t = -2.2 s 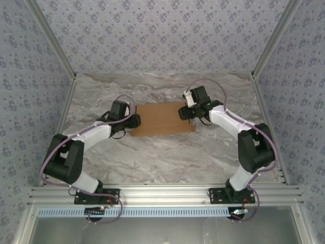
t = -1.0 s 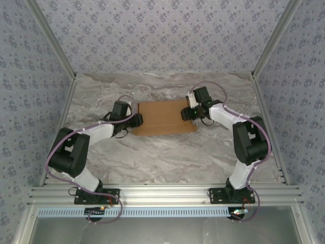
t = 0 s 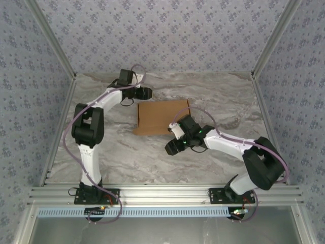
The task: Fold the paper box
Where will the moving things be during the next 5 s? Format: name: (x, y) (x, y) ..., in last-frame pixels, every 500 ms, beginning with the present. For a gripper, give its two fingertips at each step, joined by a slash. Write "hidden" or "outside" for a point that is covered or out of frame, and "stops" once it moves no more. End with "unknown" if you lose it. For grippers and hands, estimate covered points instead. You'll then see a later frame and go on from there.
brown cardboard box: (164, 118) (165, 116) (168, 118) (168, 118) (168, 118) (168, 118) (168, 118) (169, 117) (172, 115) (167, 113) (163, 113)
robot's left gripper: (143, 94)/(151, 94) (146, 102)/(153, 102) (145, 115)/(151, 113) (147, 107)/(154, 105) (151, 110)/(156, 108) (152, 113)/(155, 111) (153, 114)/(155, 113) (155, 116)/(157, 115) (159, 118)/(160, 118) (158, 120)/(160, 119) (148, 108)/(153, 107)
robot's right gripper: (167, 150)/(176, 144) (170, 135)/(178, 133) (179, 123)/(187, 125) (181, 125)/(186, 128) (182, 123)/(184, 124) (184, 119)/(185, 119) (185, 117)/(185, 117) (183, 110)/(183, 110) (180, 106)/(180, 106) (179, 107)/(179, 107) (177, 110)/(177, 110)

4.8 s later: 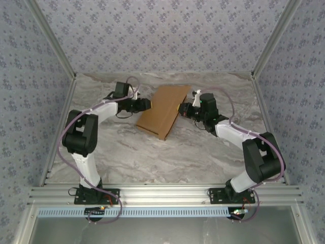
robot's left gripper: (147, 108)/(152, 107) (147, 109)/(153, 108) (141, 108)/(148, 107) (148, 111)/(151, 110) (152, 114)/(153, 114) (152, 116)/(153, 116) (153, 121)/(153, 120) (152, 121)/(153, 120) (134, 113)/(141, 110) (142, 117)/(157, 121) (144, 119)/(162, 124)
robot's right gripper: (178, 107)/(178, 107) (180, 113)/(181, 113) (182, 116)/(182, 116) (183, 114)/(183, 114) (184, 108)/(184, 108) (178, 103)/(179, 103) (172, 104)/(172, 104) (166, 102)/(166, 102) (162, 101)/(162, 101) (158, 100)/(158, 100) (158, 99)/(158, 100)

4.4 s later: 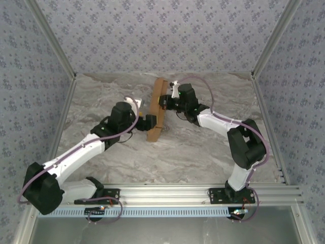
brown cardboard box: (157, 110) (157, 110) (157, 109) (156, 109) (157, 109) (160, 110) (166, 112) (168, 116) (169, 119) stops
robot's left gripper: (141, 114)/(155, 117) (144, 119)/(161, 124) (146, 121)/(163, 126) (147, 122)/(162, 127) (149, 122)/(158, 125) (145, 120)/(152, 124) (144, 120)/(148, 126) (145, 122)/(147, 129) stops
robot's right gripper: (159, 100)/(159, 100) (158, 100)/(158, 100) (158, 99)/(158, 99) (158, 99)/(158, 99) (160, 98)/(163, 99) (183, 93)/(190, 91) (190, 96)/(197, 91) (195, 98)/(200, 92) (194, 99)/(197, 95) (192, 97)/(192, 96) (191, 96)/(191, 95)

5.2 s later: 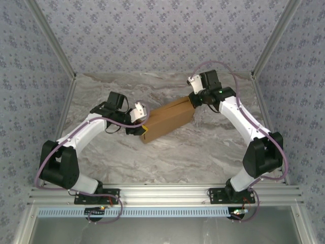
robot's left gripper: (145, 122)/(147, 129) (146, 122)/(147, 129) (146, 122)/(147, 129) (146, 121)/(147, 128) (146, 121)/(148, 128) (146, 120)/(148, 127) (146, 120)/(148, 127) (146, 119)/(148, 126) (143, 114)/(147, 124) (140, 109)/(148, 117) (142, 114)/(144, 115)
robot's right gripper: (192, 98)/(193, 97) (192, 98)/(193, 98) (193, 99)/(193, 99) (194, 99)/(194, 99) (195, 99)/(196, 99) (195, 99)/(196, 98) (195, 98)/(195, 98) (194, 97)/(195, 97) (199, 97)/(199, 97) stops

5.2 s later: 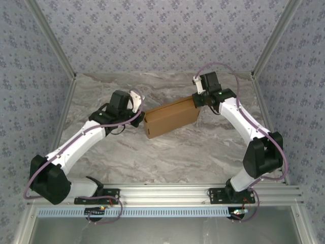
robot's left gripper: (142, 114)/(143, 114) (142, 113)/(143, 114) (140, 115)/(143, 116) (141, 115)/(141, 115) (142, 112)/(142, 112) (143, 111)/(143, 111) (142, 114)/(145, 114) (140, 118)/(148, 118) (134, 112)/(144, 108) (140, 113)/(148, 110) (142, 114)/(148, 111)
robot's right gripper: (198, 98)/(198, 97) (198, 98)/(198, 97) (198, 98)/(198, 97) (198, 98)/(198, 98) (198, 98)/(198, 98) (198, 98)/(198, 98) (199, 100)/(199, 100) (199, 100)/(199, 100) (198, 100)/(199, 100) (198, 100)/(199, 100) (197, 104)/(202, 102)

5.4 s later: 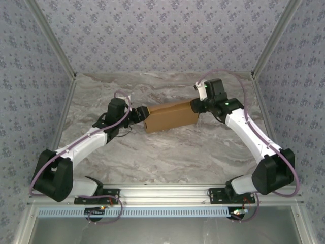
robot's right gripper: (194, 104)/(203, 100) (197, 96)/(206, 95) (197, 99)/(204, 99) (197, 99)/(203, 99) (197, 99)/(202, 99) (197, 100)/(203, 100) (198, 100)/(202, 101) (198, 103)/(201, 103) (198, 104)/(203, 105) (196, 106)/(202, 108) (196, 114)/(201, 115)

